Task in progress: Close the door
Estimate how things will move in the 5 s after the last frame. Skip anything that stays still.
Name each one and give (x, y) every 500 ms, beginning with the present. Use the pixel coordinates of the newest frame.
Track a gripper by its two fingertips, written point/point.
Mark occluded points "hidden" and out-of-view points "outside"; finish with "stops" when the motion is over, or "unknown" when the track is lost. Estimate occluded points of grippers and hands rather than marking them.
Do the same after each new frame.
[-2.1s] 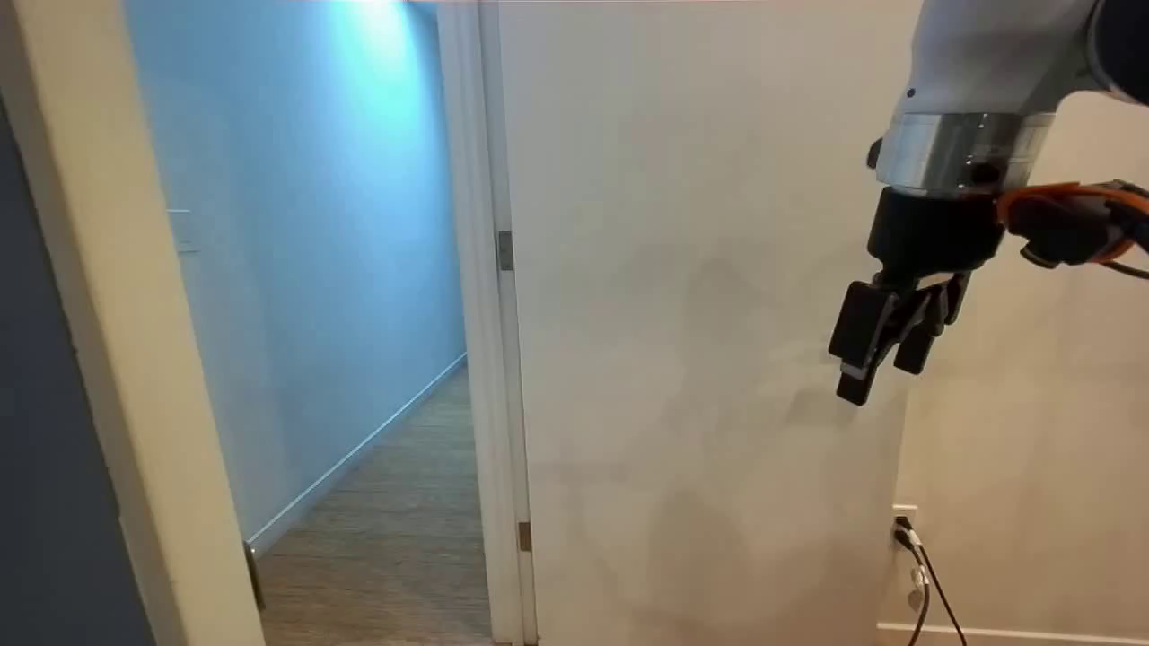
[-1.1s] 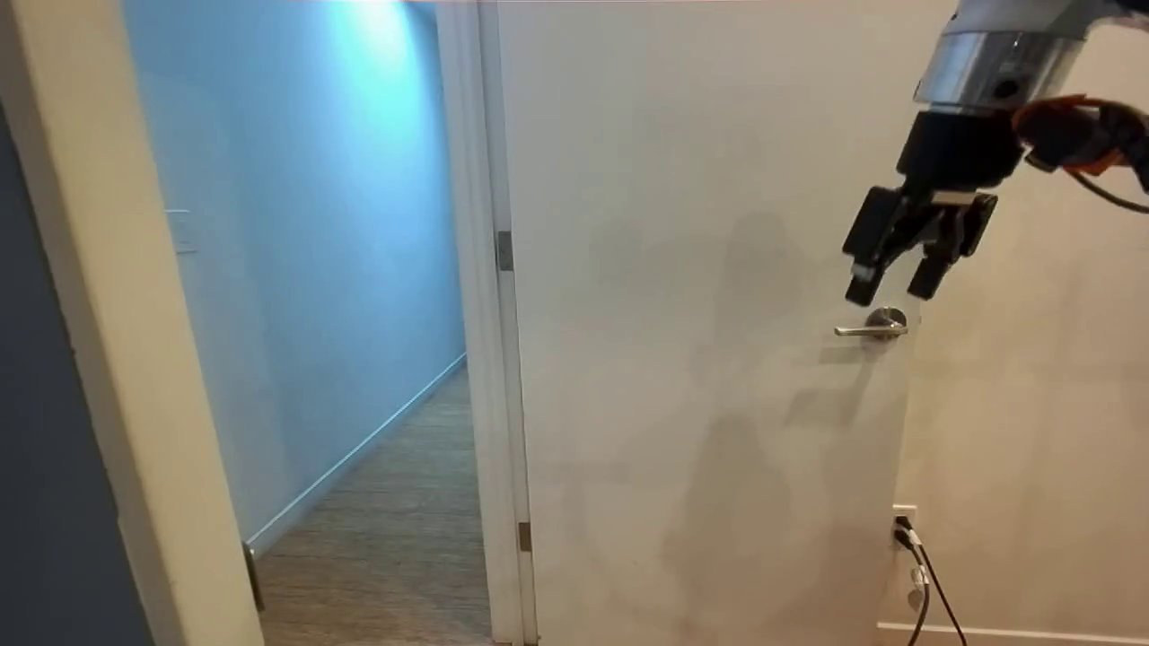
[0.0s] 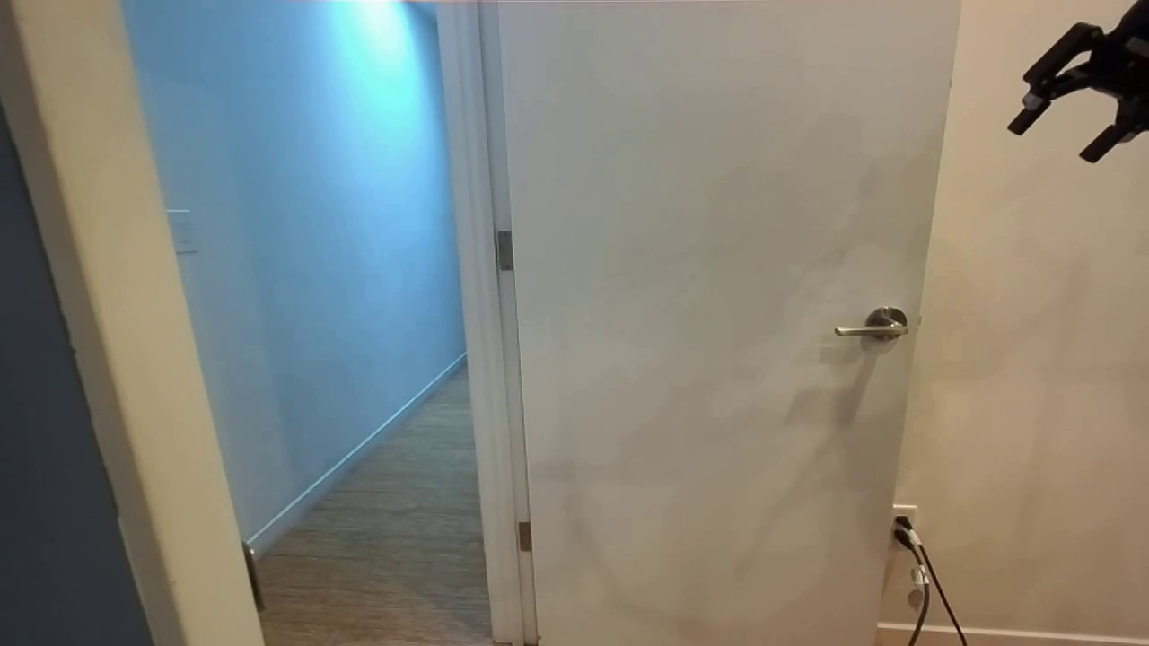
gripper: (1080, 159)/(1012, 133) (1067, 147)/(1001, 116) (1064, 122)/(1013, 85) (1042, 124)/(1001, 87) (1043, 117)/(1004, 78) (1023, 109)/(990, 68) (1002, 110)/(974, 69) (969, 118)/(946, 76) (970, 124)/(946, 82) (980, 126)/(953, 83) (991, 124)/(959, 80)

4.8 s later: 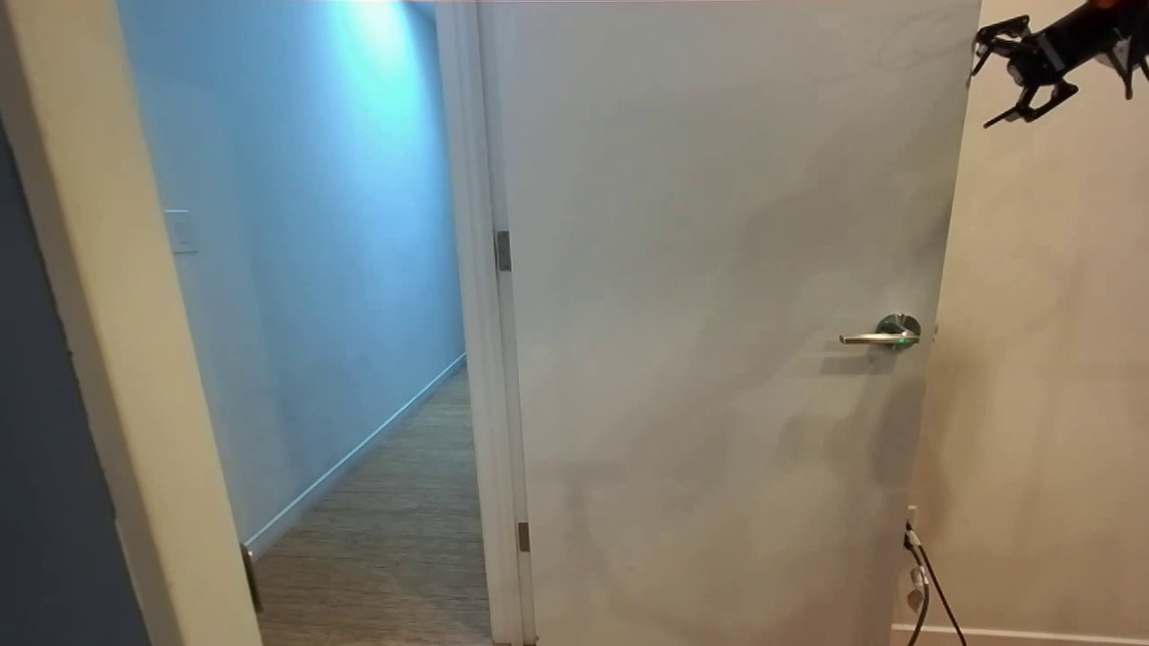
gripper: (985, 125)/(956, 81) (1014, 124)/(975, 82) (1094, 121)/(1042, 82) (1068, 95)/(1037, 45) (1010, 92)/(991, 40) (997, 95)/(981, 42) (998, 96)/(982, 43) (990, 100)/(976, 48) (976, 108)/(962, 56) (993, 112)/(974, 58) (1014, 116)/(990, 58)

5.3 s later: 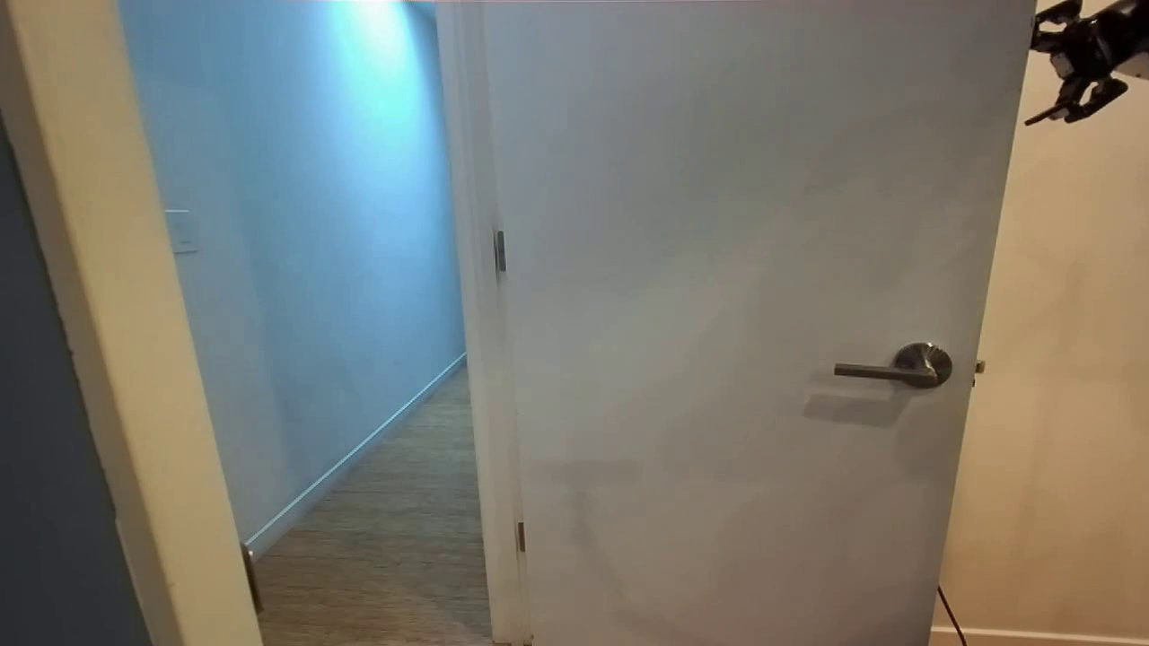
white door with metal lever handle: (747, 310) (749, 310) (749, 310) (742, 310) (732, 310) (710, 309) (678, 309) (638, 311) (587, 314) (521, 318) (457, 307)
gripper: (1031, 120)/(1002, 64) (1133, 110)/(1084, 57) outside (1112, 61)/(1065, 16) (1043, 85)/(973, 65) stops

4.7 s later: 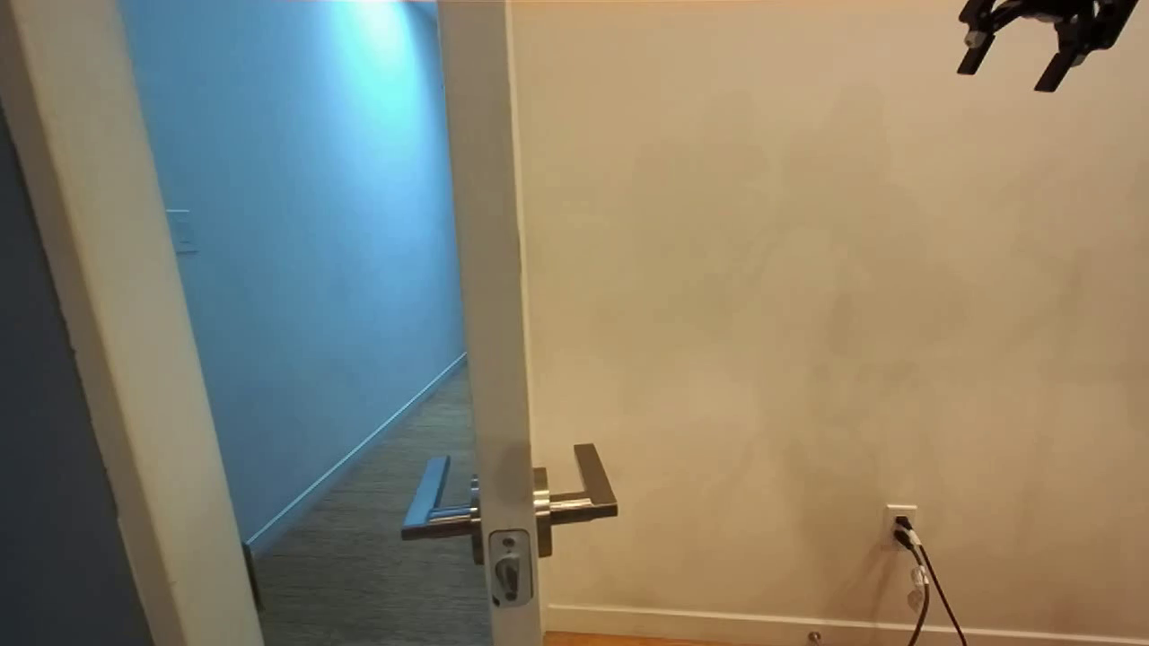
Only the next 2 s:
white door with metal lever handle: (497, 319) (438, 304) (389, 301) (374, 299) (363, 298)

